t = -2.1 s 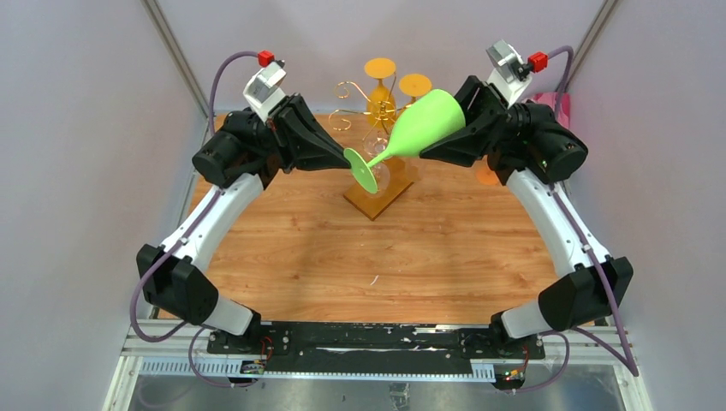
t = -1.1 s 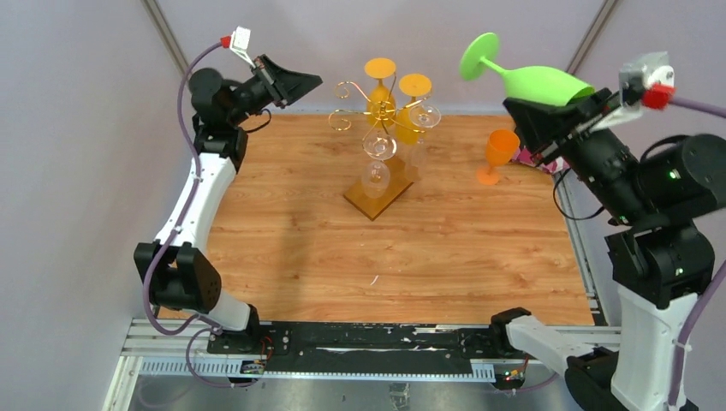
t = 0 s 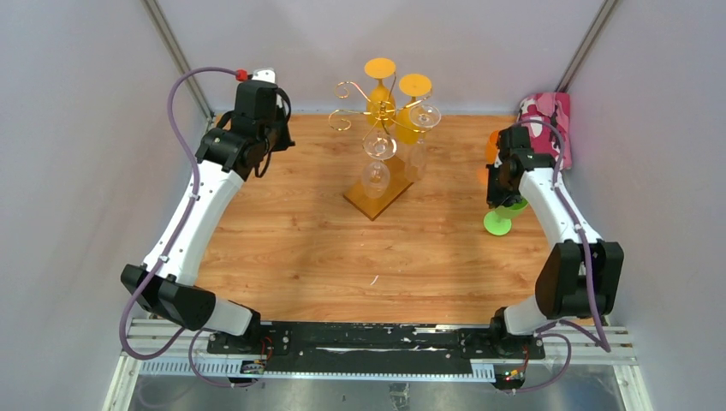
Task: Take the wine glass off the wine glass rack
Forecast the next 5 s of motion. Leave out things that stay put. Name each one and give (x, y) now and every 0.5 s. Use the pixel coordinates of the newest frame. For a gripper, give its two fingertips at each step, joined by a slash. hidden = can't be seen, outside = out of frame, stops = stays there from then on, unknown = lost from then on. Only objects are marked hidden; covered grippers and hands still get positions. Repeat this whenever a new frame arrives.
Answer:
clear wine glass: (377, 167) (377, 167) (377, 167) (377, 167) (377, 167) (377, 167) (377, 167) (377, 167) (377, 169) (378, 168) (380, 149)
robot's left gripper: (283, 135)/(284, 135) (285, 138)/(285, 138) (286, 138)/(287, 138) (285, 134)/(287, 134) (317, 144)/(325, 144) (353, 152)/(361, 152) (363, 156)/(370, 153) (368, 155)/(375, 153) stops
robot's right gripper: (492, 206)/(492, 206) (490, 198)/(490, 198) (487, 196)/(492, 196) (488, 181)/(504, 183) (502, 169)/(521, 172) (511, 162)/(532, 166) (511, 161)/(532, 165) (511, 161)/(532, 164) (507, 160)/(527, 163) stops

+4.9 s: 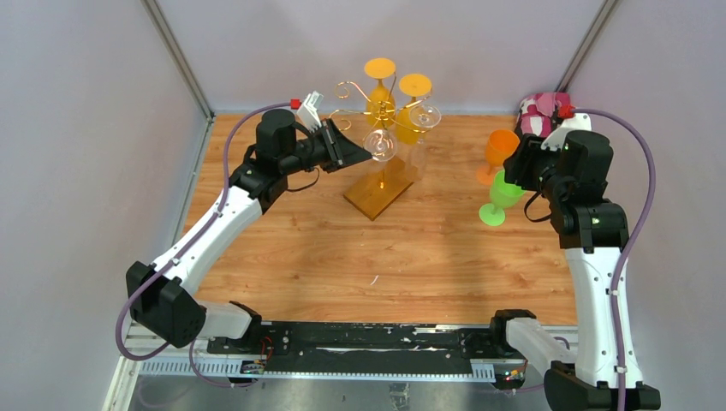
clear wine glass: (380, 149) (383, 149) (381, 148) (370, 149) (374, 141) (380, 140) (388, 144) (388, 153) (380, 158) (384, 149) (396, 150)
robot's left gripper: (370, 155)/(371, 154) (371, 152)/(371, 152) (370, 151)/(370, 150) (360, 151)/(361, 151) (362, 139)/(362, 139) (367, 134)/(368, 134) (385, 145)/(386, 144) (386, 146)/(387, 145) (376, 147)/(377, 147) (374, 145)/(374, 145) (380, 150)/(380, 150)
robot's right gripper: (506, 161)/(526, 164) (504, 160)/(524, 163) (504, 160)/(524, 162) (502, 161)/(522, 163) (502, 160)/(522, 163) (501, 161)/(521, 163) (501, 160)/(521, 163) (497, 161)/(516, 163) (479, 164)/(496, 164) (443, 171)/(451, 168) (426, 167)/(421, 165)

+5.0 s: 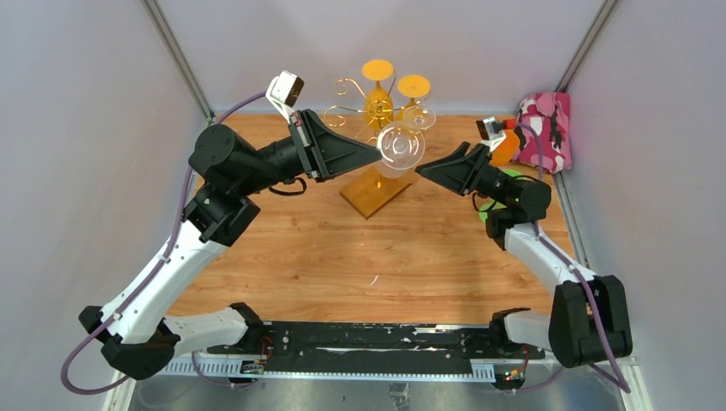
clear wine glass: (397, 150) (391, 152) (384, 154) (378, 156) (375, 156) (374, 156) (373, 154) (370, 154) (366, 154) (369, 151) (377, 147)
robot's left gripper: (381, 151)/(380, 151) (370, 155)/(370, 155) (363, 158)/(363, 158) (356, 161)/(355, 161) (355, 160)/(354, 160) (355, 160)/(354, 160) (355, 157)/(354, 157) (352, 158)/(351, 158) (347, 162)/(347, 162) (355, 156)/(354, 156) (362, 150)/(361, 150)
robot's right gripper: (422, 169)/(416, 167) (403, 179)/(395, 173) (391, 176)/(384, 171) (393, 175)/(386, 168) (379, 178)/(372, 172) (377, 175)/(371, 170) (370, 175)/(363, 169) (367, 172)/(361, 166) (364, 167)/(357, 162) stops

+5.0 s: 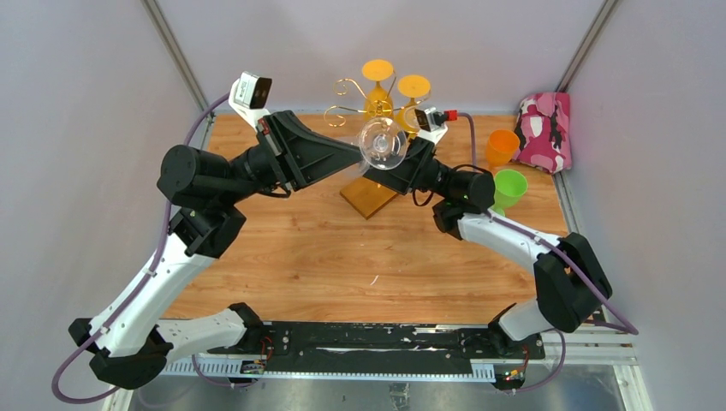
clear wine glass: (378, 146) (387, 296) (413, 402) hidden hidden hidden hidden hidden hidden hidden hidden
robot's left gripper: (362, 150)/(361, 150) (369, 143)/(368, 143) (386, 158)/(386, 158) (371, 168)/(371, 168) (345, 165)/(346, 165) (296, 152)/(297, 152) (298, 155)/(300, 155) (306, 157)/(307, 157) (307, 156)/(308, 156) (307, 156)/(308, 156) (312, 157)/(313, 157)
robot's right gripper: (363, 169)/(353, 162) (387, 169)/(377, 161) (418, 176)/(432, 169) (426, 203)/(448, 200) (439, 157)/(461, 155) (434, 106)/(442, 109) (441, 98)/(442, 103) (436, 107)/(436, 111) (427, 111)/(427, 113) (427, 112)/(427, 112) (430, 107)/(430, 107)

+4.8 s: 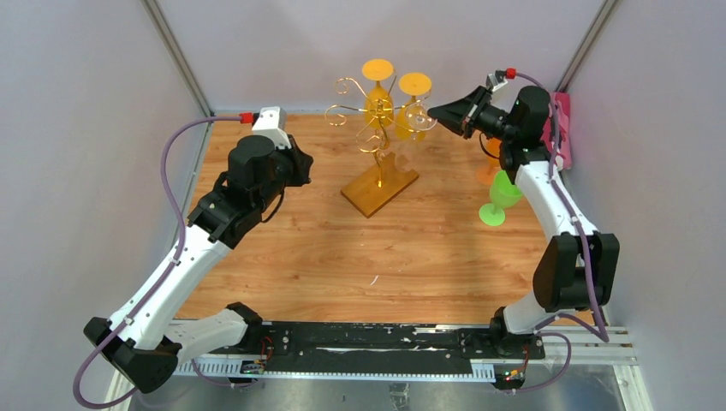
clear champagne flute: (408, 139) (408, 147) (406, 148) (412, 139) (438, 139) (471, 145) (463, 108) (435, 76) (398, 94) (378, 94) (348, 90)
yellow wine glass: (412, 109) (415, 111) (423, 121) stops
yellow wine glass: (379, 95) (382, 96) (394, 100) stops
robot's left gripper: (310, 157)/(311, 157) (315, 157)/(315, 157) (314, 158)/(315, 158) (313, 159)/(314, 159) (316, 160)/(316, 160) (330, 157)/(332, 157) (357, 122)/(362, 131) (363, 97)/(355, 100) (361, 94)/(351, 98) (335, 100)/(334, 101) (320, 113)/(318, 114)
robot's right gripper: (428, 112)/(428, 112) (420, 120)/(420, 120) (412, 119)/(412, 119) (422, 112)/(422, 112) (443, 118)/(443, 118) (474, 142)/(474, 142) (493, 93)/(493, 93) (490, 59)/(490, 59) (451, 81)/(451, 81) (442, 76)/(442, 76) (427, 75)/(427, 75)

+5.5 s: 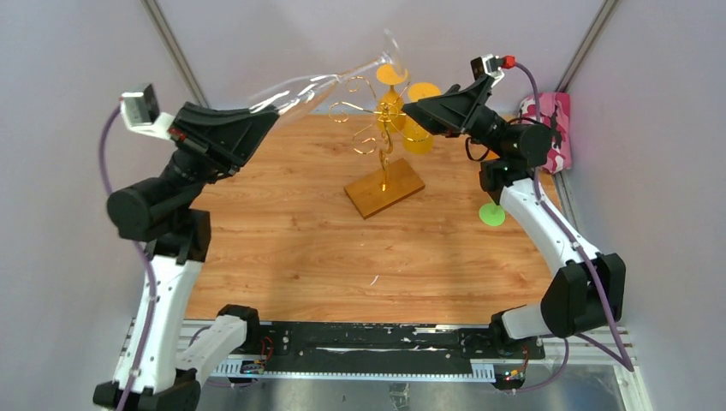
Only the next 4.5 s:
clear champagne flute: (321, 86) (246, 96) (268, 149) (284, 149) stops
robot's left gripper: (275, 105)/(275, 106) (205, 64)/(207, 63) (268, 144)/(270, 144) (288, 137)/(290, 137) (288, 137)/(295, 137) (281, 124)/(294, 123) (282, 108)/(282, 108) (287, 113)/(287, 113) stops
robot's right gripper: (418, 100)/(403, 105) (454, 99)/(454, 103) (454, 113)/(460, 121) (455, 115)/(461, 123) (453, 117)/(460, 127) (452, 119)/(460, 128) (452, 107)/(455, 115) (443, 86)/(444, 92) (428, 83)/(429, 87) (428, 86)/(428, 86)

